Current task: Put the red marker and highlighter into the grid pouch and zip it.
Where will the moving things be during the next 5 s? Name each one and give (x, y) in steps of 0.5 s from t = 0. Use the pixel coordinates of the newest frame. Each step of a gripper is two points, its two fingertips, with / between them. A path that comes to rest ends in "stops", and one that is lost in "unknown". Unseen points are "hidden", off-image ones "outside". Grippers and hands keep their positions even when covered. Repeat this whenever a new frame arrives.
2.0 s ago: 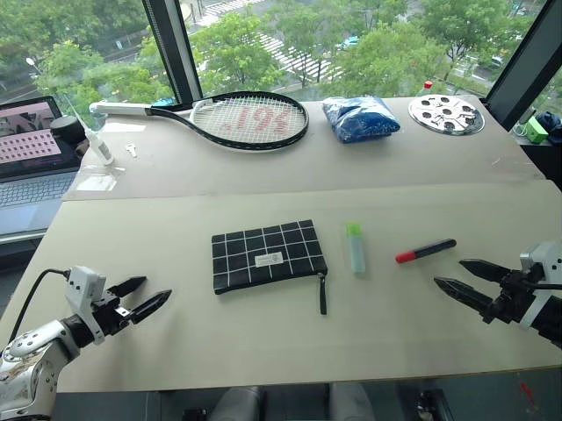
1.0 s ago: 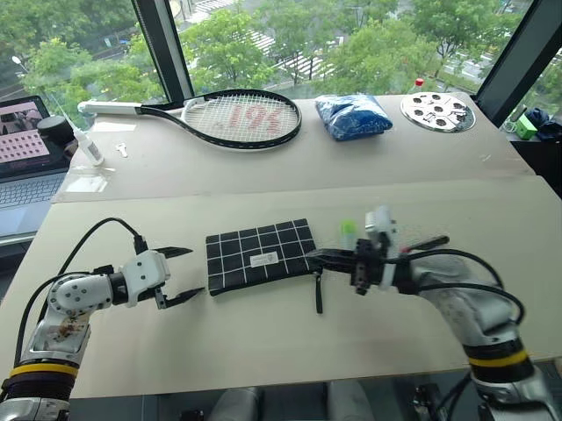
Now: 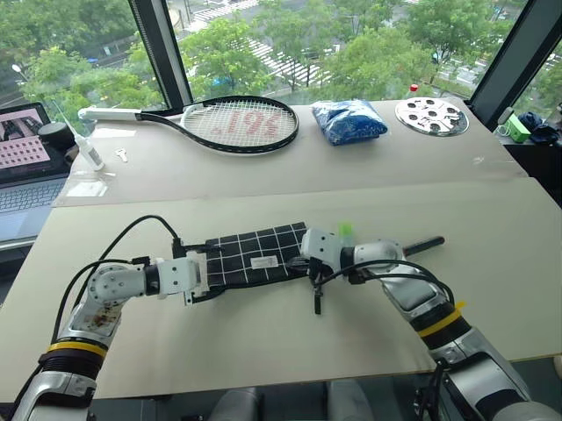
black grid pouch: (262, 257) (262, 258) (256, 252) (249, 234) (243, 225) (243, 221) (244, 219) (246, 219) (247, 220) (249, 220) (262, 223)
left gripper: (224, 248)/(227, 289) (231, 275)/(231, 278) (228, 272)/(228, 275) (226, 254)/(229, 259) (224, 245)/(228, 250) (227, 241)/(231, 245) (227, 239)/(231, 244) (228, 240)/(231, 244) (228, 240)/(232, 244) (229, 240)/(233, 245) (240, 243)/(243, 247)
right gripper: (287, 261)/(284, 265) (286, 266)/(284, 269) (293, 232)/(283, 253) (306, 212)/(292, 230) (307, 206)/(291, 222) (299, 212)/(287, 228) (302, 205)/(290, 217) (283, 215)/(278, 220) (263, 226)/(257, 235) (252, 231)/(243, 249) (348, 228)/(335, 246)

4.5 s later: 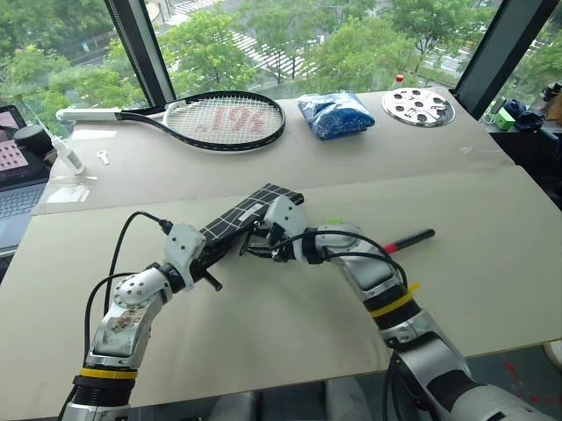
black grid pouch: (249, 220) (262, 223) (275, 225) (270, 225) (266, 226) (267, 226) (271, 226) (271, 225) (271, 225) (267, 226) (265, 234)
red-capped black marker: (407, 242) (408, 242) (409, 241) (409, 241) (411, 246) (392, 249) (345, 247) (337, 230) (328, 217) (307, 224) hidden
left gripper: (229, 240)/(233, 245) (240, 243)/(243, 247) (251, 245)/(254, 249) (247, 245)/(250, 250) (243, 247)/(246, 251) (243, 247)/(245, 252) (246, 247)/(249, 251) (248, 246)/(250, 251) (248, 246)/(250, 250) (248, 248)/(251, 252) (247, 252)/(249, 256)
right gripper: (252, 231)/(243, 249) (348, 228)/(335, 246) (443, 225)/(427, 242) (420, 229)/(411, 249) (405, 239)/(401, 256) (381, 245)/(380, 255) (331, 245)/(333, 257) (323, 228)/(325, 239) (313, 213)/(315, 225) (285, 224)/(287, 234) (263, 237)/(265, 246)

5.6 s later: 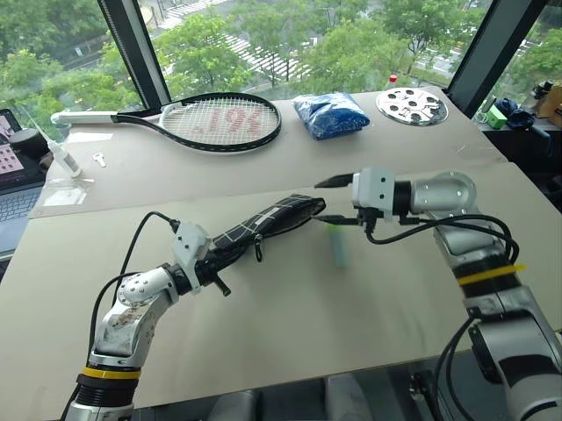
green highlighter: (337, 243) (342, 243) (338, 244) (326, 239) (328, 226) (316, 226) (299, 231) (278, 238) hidden hidden hidden
right gripper: (313, 186)/(312, 218) (357, 213)/(340, 229) (346, 236)/(331, 250) (337, 244)/(330, 251) (341, 224)/(337, 237) (329, 219)/(327, 235) (308, 221)/(307, 237) (281, 224)/(284, 239) (276, 226)/(277, 245) (315, 225)/(307, 258) (271, 244)/(256, 268)

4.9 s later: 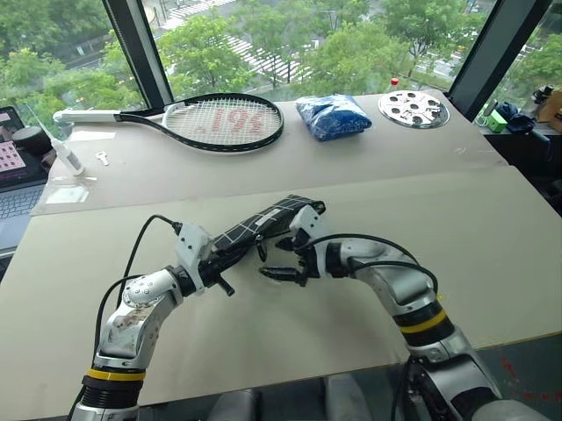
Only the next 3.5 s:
black grid pouch: (267, 224) (267, 224) (270, 225) (274, 226) (277, 227) (304, 243) (305, 252) (305, 252)
left gripper: (245, 246)/(248, 251) (246, 246)/(249, 251) (249, 246)/(252, 250) (251, 247)/(253, 251) (253, 248)/(255, 252) (269, 254)/(270, 259) (270, 251)/(281, 283) (157, 255)/(187, 261)
right gripper: (275, 245)/(258, 270) (261, 240)/(250, 259) (271, 238)/(268, 245) (318, 237)/(311, 248) (366, 236)/(355, 251) (414, 257)/(404, 281) (417, 249)/(402, 270) (416, 241)/(400, 260)

